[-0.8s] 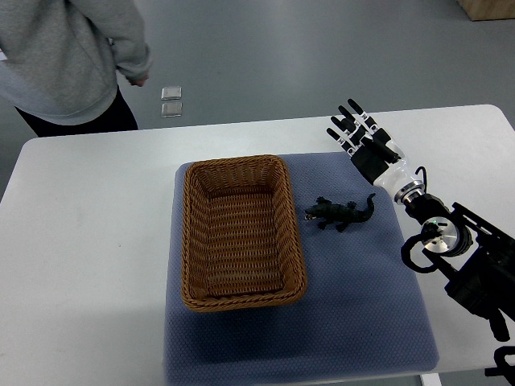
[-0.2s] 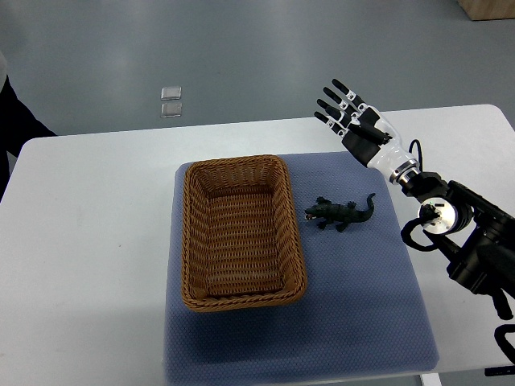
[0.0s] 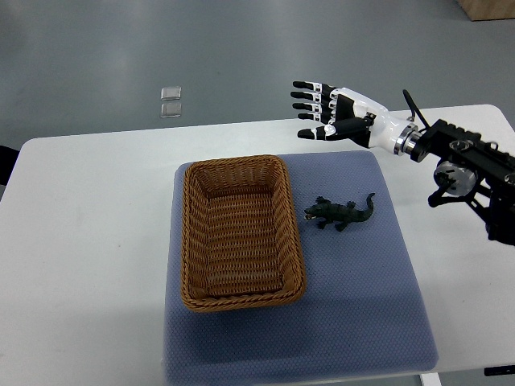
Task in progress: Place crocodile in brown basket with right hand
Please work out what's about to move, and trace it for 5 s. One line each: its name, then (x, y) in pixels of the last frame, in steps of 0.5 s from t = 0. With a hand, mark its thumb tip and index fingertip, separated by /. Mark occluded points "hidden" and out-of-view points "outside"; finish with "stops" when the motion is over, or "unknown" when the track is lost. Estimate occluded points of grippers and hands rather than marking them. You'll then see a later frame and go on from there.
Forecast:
dark green toy crocodile: (340, 212) (340, 212) (340, 212) (340, 212) (341, 215) (343, 200) (344, 173) (344, 146) (317, 135) (248, 165) (213, 198)
blue mat: (291, 268) (291, 268) (291, 268) (291, 268) (292, 268) (292, 268) (294, 266) (297, 262) stops
right robot hand: (299, 134)/(299, 116) (347, 187)/(303, 150) (348, 205)/(319, 164) (343, 221)/(320, 184) (342, 230)/(322, 200) (348, 214)/(331, 190) (353, 186)/(337, 163) (354, 159)/(338, 137) (329, 147)/(311, 126) (262, 176)/(242, 155) (227, 209)/(206, 187)

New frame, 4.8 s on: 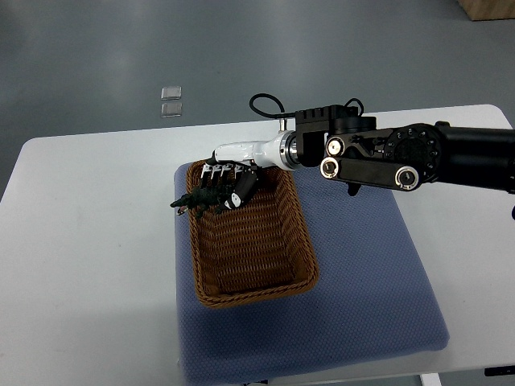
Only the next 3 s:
dark green toy crocodile: (207, 198) (222, 199) (237, 200) (253, 201) (257, 205) (261, 210) (265, 213)
brown wicker basket: (249, 228) (252, 225) (256, 222) (260, 219) stops
right robot hand: (221, 208)/(200, 187) (236, 209)/(215, 188) (250, 210)/(230, 189) (265, 211)/(245, 190) (289, 170)/(266, 154) (312, 130)/(288, 118) (332, 97)/(306, 89)

